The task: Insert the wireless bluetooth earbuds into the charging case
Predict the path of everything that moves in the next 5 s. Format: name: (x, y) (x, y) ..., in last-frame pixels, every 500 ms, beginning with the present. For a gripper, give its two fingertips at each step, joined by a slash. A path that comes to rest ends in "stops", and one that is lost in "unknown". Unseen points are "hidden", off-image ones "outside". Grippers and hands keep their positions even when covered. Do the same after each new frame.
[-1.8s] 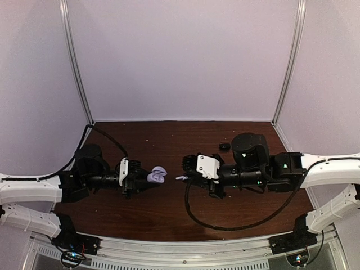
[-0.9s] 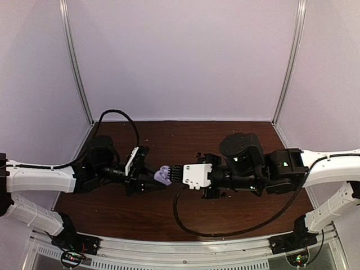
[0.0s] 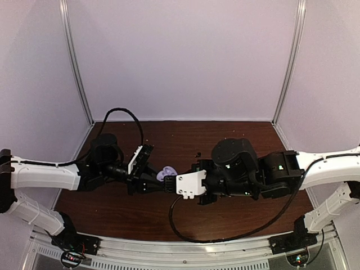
purple charging case: (167, 175) (167, 176) (168, 177) (168, 175) (168, 173) (167, 174) (164, 175) (162, 175) (161, 173) (154, 160) (147, 146)
purple earbud: hidden hidden (170, 179) (170, 177) (169, 176) (168, 178) (165, 179) (165, 179) (164, 178) (158, 163) (152, 148)
robot's left gripper: (170, 182)/(168, 187) (170, 183)/(168, 188) (171, 185)/(169, 189) (171, 182)/(169, 187) (171, 181)/(169, 186) (170, 181)/(168, 186) (168, 182)/(165, 188) (167, 183)/(164, 189) (166, 180)/(164, 186) (158, 162)/(157, 167) (153, 149)/(153, 155)
robot's right gripper: (177, 183)/(177, 179) (176, 183)/(176, 179) (175, 184)/(175, 180) (175, 181)/(175, 177) (174, 179)/(174, 175) (172, 181)/(171, 177) (169, 182)/(168, 178) (168, 185)/(167, 174) (168, 190)/(168, 170) (173, 169)/(181, 142) (176, 144)/(184, 130)

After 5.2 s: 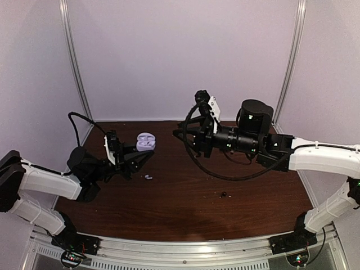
purple charging case: (146, 142) (146, 142) (147, 143) (148, 143) (148, 145) (148, 145) (147, 145) (135, 136) (119, 126) (115, 127) (115, 127)
purple earbud: (150, 143) (151, 143) (152, 144) (152, 144) (152, 146) (152, 147) (150, 147) (139, 137) (122, 126) (118, 127) (118, 127)
robot's left gripper: (151, 145)/(153, 151) (152, 145)/(153, 150) (152, 146)/(154, 151) (153, 146)/(154, 151) (153, 148)/(154, 153) (154, 149)/(155, 155) (154, 150)/(155, 156) (142, 141)/(143, 145) (118, 126)/(121, 128) (118, 130)/(121, 132) (119, 131)/(122, 132)
robot's right gripper: (173, 133)/(178, 126) (164, 140)/(166, 135) (159, 144)/(160, 141) (157, 147)/(159, 143) (157, 148)/(158, 145) (156, 147)/(157, 145) (154, 146)/(155, 144) (159, 151)/(165, 135) (157, 149)/(167, 135) (152, 175)/(159, 166) (142, 179)/(148, 171)

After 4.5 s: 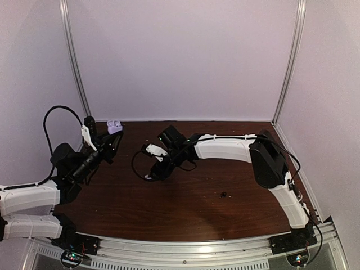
purple charging case: (114, 127) (115, 127) (116, 128) (117, 129) (119, 130) (121, 132) (121, 132) (121, 132) (123, 133) (126, 138) (129, 141)
purple earbud: (118, 127) (118, 127) (119, 127) (120, 128) (122, 130) (124, 132) (124, 132) (125, 132) (126, 134) (130, 138) (132, 141)
robot's left gripper: (118, 130)/(121, 132) (119, 131)/(122, 132) (119, 131)/(123, 133) (121, 132)/(124, 134) (123, 134)/(126, 136) (124, 135)/(127, 137) (124, 135)/(127, 137) (125, 135)/(128, 137) (126, 136)/(129, 139) (130, 141)/(132, 145) (133, 144)/(135, 148)
robot's right gripper: (152, 177)/(159, 167) (142, 179)/(148, 171) (145, 177)/(149, 172) (157, 181)/(159, 179) (195, 200)/(196, 198) (197, 204)/(201, 199) (196, 203)/(199, 198) (193, 196)/(195, 193) (180, 153)/(182, 151) (192, 170)/(194, 169) (205, 188)/(207, 187)

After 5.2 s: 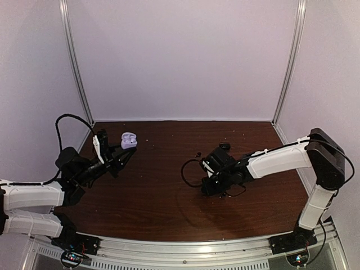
robot's right gripper: (203, 190)/(206, 190) (199, 190)/(207, 188) (199, 195)/(207, 192) (195, 198)/(202, 195) (192, 199)/(198, 196) (195, 199)/(201, 196) (190, 196)/(196, 193) (187, 192)/(193, 189) (189, 190)/(195, 185) (198, 197)/(205, 193) (190, 194)/(197, 190)

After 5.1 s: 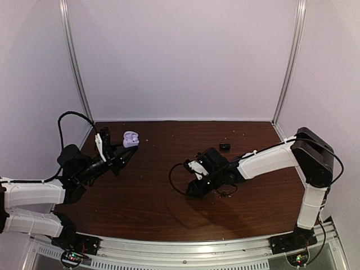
purple charging case: (130, 140) (130, 140) (130, 139) (130, 139) (130, 139) (131, 139) (134, 144) (142, 152) (149, 151) (152, 153) (154, 154)
purple earbud: (134, 140) (134, 140) (134, 140) (134, 140) (134, 140) (135, 140) (138, 144) (146, 154) (153, 154) hidden hidden
purple earbud: hidden (198, 186) (198, 186) (198, 186) (198, 186) (198, 186) (195, 174) (189, 143) (173, 147) hidden hidden
robot's left gripper: (134, 143)/(137, 147) (134, 143)/(137, 147) (134, 143)/(137, 147) (134, 142)/(137, 146) (134, 142)/(137, 146) (134, 142)/(137, 146) (139, 148)/(141, 152) (146, 156)/(148, 161) (152, 155)/(154, 160) (156, 156)/(157, 162) (157, 157)/(158, 162)
robot's right gripper: (187, 194)/(194, 190) (194, 190)/(200, 185) (204, 186)/(209, 180) (202, 190)/(207, 184) (198, 189)/(202, 183) (199, 188)/(200, 185) (197, 176)/(198, 174) (190, 144)/(192, 140) (176, 147)/(178, 143) (165, 153)/(167, 148) (161, 152)/(163, 147)

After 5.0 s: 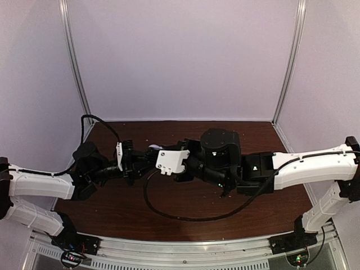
purple charging case: (154, 154) (153, 152) (152, 151) (151, 150) (150, 149) (151, 151) (155, 156) (159, 160) (161, 162) (164, 163) (166, 164)
purple earbud: hidden hidden hidden hidden (154, 153) (154, 153) hidden (162, 164) (164, 165) (166, 167) hidden
purple earbud: hidden (154, 150) (153, 150) (151, 150) (148, 151) (147, 151) hidden (156, 161) (158, 163) (160, 164) (162, 165)
robot's left gripper: (157, 157)/(158, 162) (157, 155)/(158, 161) (156, 155)/(157, 160) (155, 153)/(156, 159) (155, 154)/(156, 159) (155, 154)/(156, 160) (159, 160)/(159, 166) (164, 164)/(163, 170) (166, 166)/(165, 172) (168, 168)/(167, 174) (170, 170)/(169, 176)
robot's right gripper: (161, 152)/(163, 147) (158, 153)/(159, 149) (156, 154)/(157, 149) (155, 155)/(156, 149) (153, 159)/(155, 150) (150, 163)/(154, 144) (162, 158)/(175, 124) (170, 171)/(177, 137) (164, 172)/(171, 140) (161, 170)/(169, 139) (159, 169)/(167, 139)

